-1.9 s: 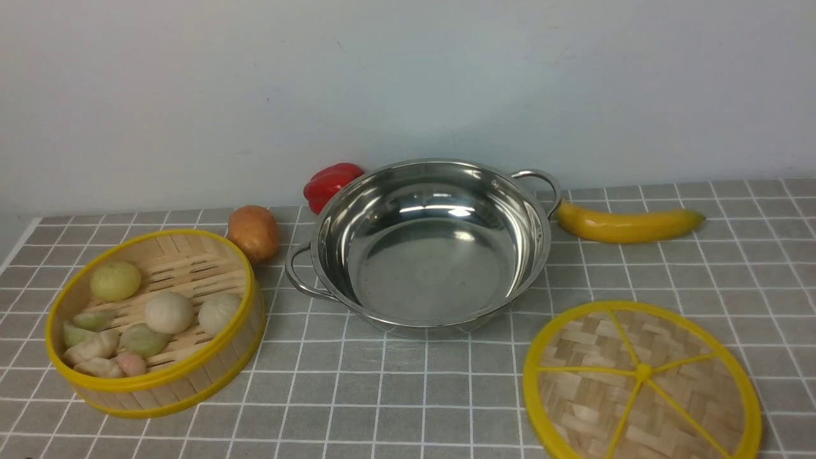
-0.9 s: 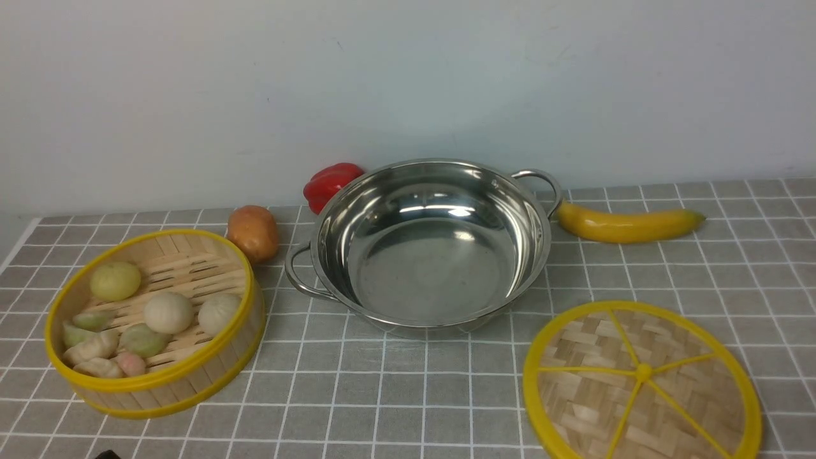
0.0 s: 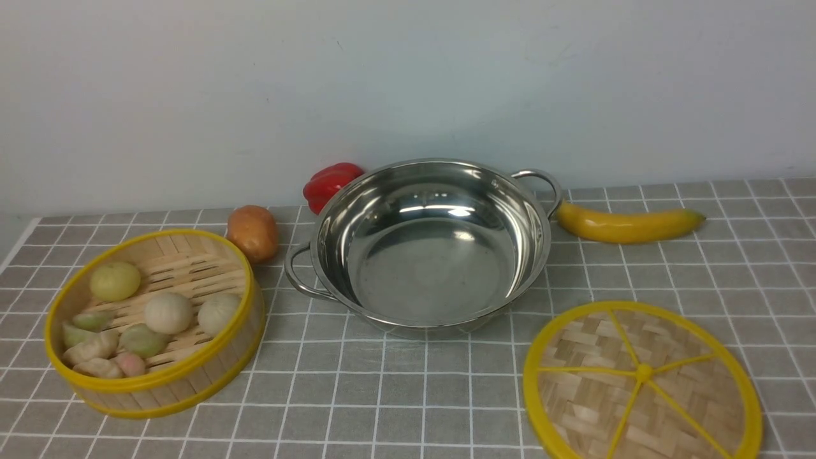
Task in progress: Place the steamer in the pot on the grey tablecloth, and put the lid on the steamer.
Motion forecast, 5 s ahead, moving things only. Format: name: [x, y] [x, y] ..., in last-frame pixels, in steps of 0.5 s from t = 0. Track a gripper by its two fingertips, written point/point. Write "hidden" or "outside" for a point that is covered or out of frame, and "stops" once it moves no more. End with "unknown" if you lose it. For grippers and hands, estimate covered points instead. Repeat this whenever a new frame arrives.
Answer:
bamboo steamer with dumplings: [156, 323] [156, 323] [156, 323] [156, 323] [156, 323] [156, 323] [156, 323] [153, 323] [139, 326] [127, 297] [192, 237]
robot's left gripper: outside outside outside [235, 171]/[255, 162] outside outside/[36, 299] [31, 317]/[65, 313] [34, 315]/[64, 312] [44, 321]/[56, 320] outside [21, 240]/[29, 239]

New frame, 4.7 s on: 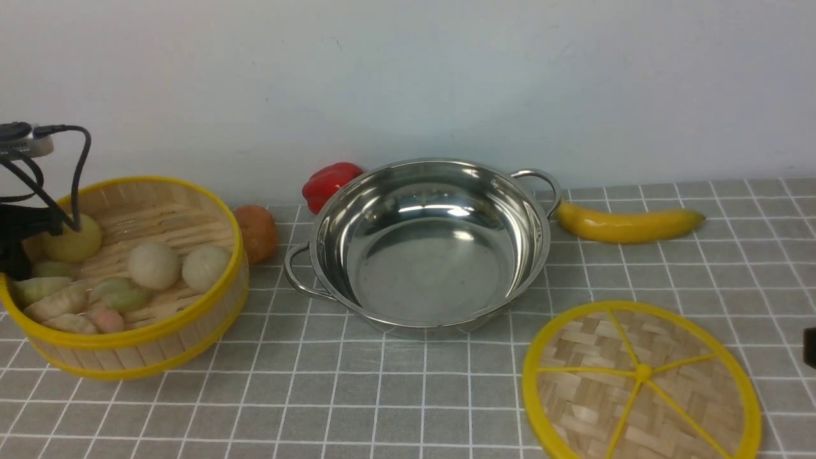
bamboo steamer with dumplings: [124, 277] [237, 210] [393, 199] [422, 230] [426, 242] stops
woven lid with yellow rim: [643, 386] [643, 386] [643, 386] [643, 386] [643, 386] [643, 386] [643, 386] [643, 386] [643, 386] [645, 387] [644, 333]
robot's left gripper: [10, 270]/[18, 269] [85, 206]/[92, 205] [324, 181]/[330, 181] [337, 218]/[342, 219] [346, 232]/[353, 232] [323, 202]/[351, 205] [309, 7]/[315, 8] outside [145, 200]/[145, 200] [125, 266]/[125, 266] [126, 266]/[126, 266]
robot's right gripper: outside outside [814, 380]/outside [813, 388]/outside [812, 388]/outside [797, 384]/outside [669, 286]/[691, 287] [641, 320]/[665, 313] [647, 336]/[672, 330] [637, 377]/[659, 371] [672, 383]/[688, 379]

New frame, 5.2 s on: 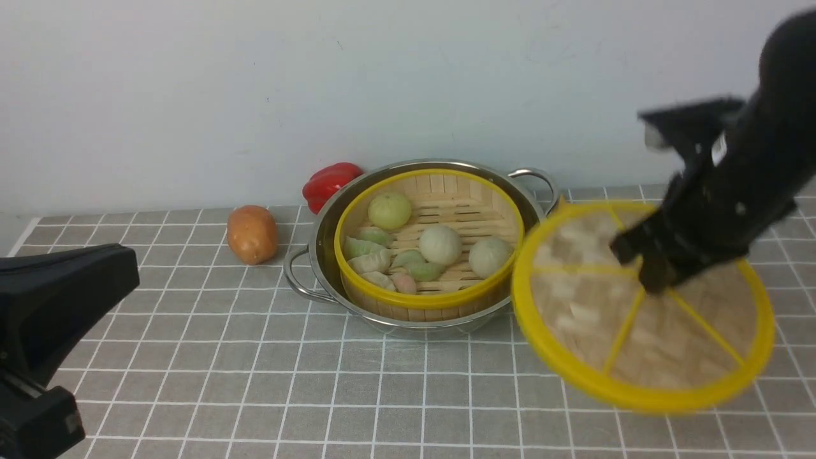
woven lid with yellow rim: [643, 306] [474, 212] [439, 213] [432, 228] [432, 233] [428, 230] [426, 227] [425, 226] [424, 224] stops
robot's left gripper: [124, 266]/[124, 266] [125, 272]/[125, 272] [127, 284]/[127, 284] stops
robot's right gripper: [650, 284]/[666, 280] [468, 187]/[481, 183] [446, 195]/[458, 191] [434, 212]/[446, 208] [429, 209]/[441, 205] [422, 204]/[433, 199] [423, 202]/[434, 198] [424, 204]/[435, 200] [423, 199]/[435, 194] stops

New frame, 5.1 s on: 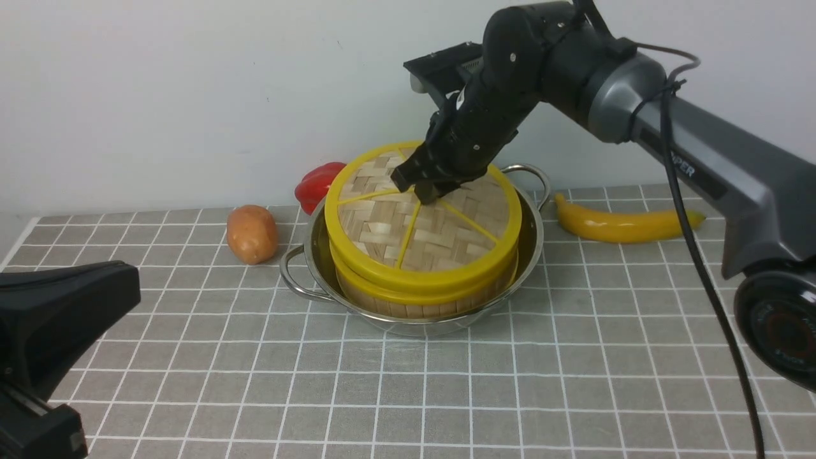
woven lid with yellow rim: [423, 218] [421, 212] [418, 203] [415, 183] [414, 180] [413, 176] [412, 114] [432, 91] [447, 167] [438, 206] [427, 212]
robot's right gripper: [421, 194]/[432, 189] [414, 184]/[426, 180] [422, 178]/[433, 173] [419, 164]/[431, 160] [418, 170]/[430, 166] [418, 156]/[430, 153] [419, 110]/[432, 106] [442, 41]/[458, 37] [454, 137]/[467, 131] [440, 185]/[452, 179] [425, 189]/[437, 184]

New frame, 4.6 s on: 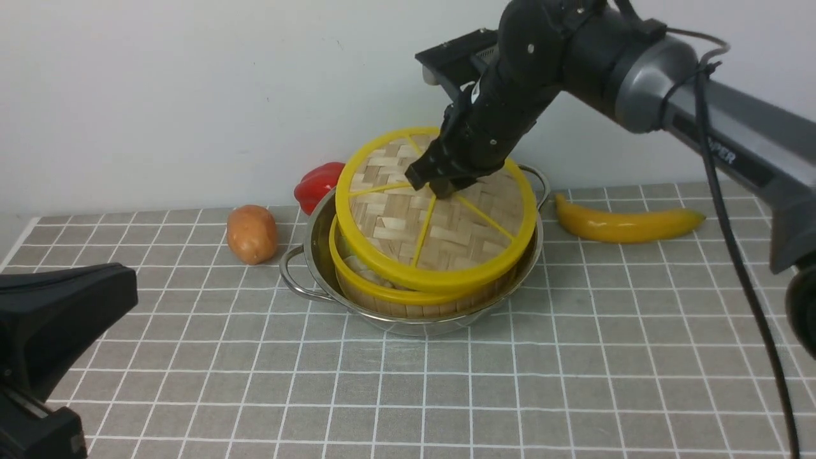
woven lid with yellow rim: [436, 210] [425, 213] [424, 226] stops
robot's left gripper: [123, 285]/[123, 286] [123, 285]/[123, 286] [123, 285]/[124, 286] [123, 285]/[124, 286] [123, 285]/[124, 286] [123, 285]/[124, 286] [123, 286]/[124, 286] [86, 242]/[88, 243] [54, 227]/[56, 228] stops
robot's right gripper: [438, 188]/[450, 182] [424, 191]/[436, 186] [422, 198]/[433, 193] [419, 205]/[429, 200] [418, 204]/[429, 199] [411, 199]/[428, 192] [407, 185]/[432, 174] outside [717, 71]/[717, 71] [683, 206]/[684, 205] [803, 227]/[811, 223]

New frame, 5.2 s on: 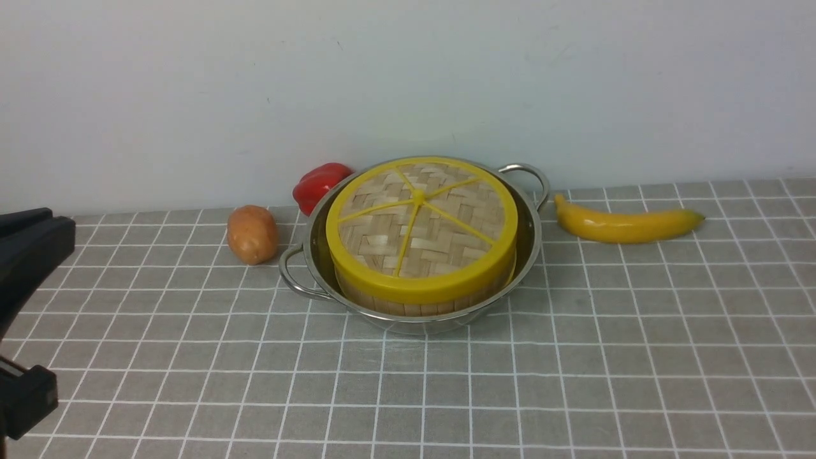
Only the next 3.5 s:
robot's left gripper: [48, 227]/[61, 234] [46, 226]/[62, 235] [44, 225]/[64, 236] outside/[22, 310] outside outside stops

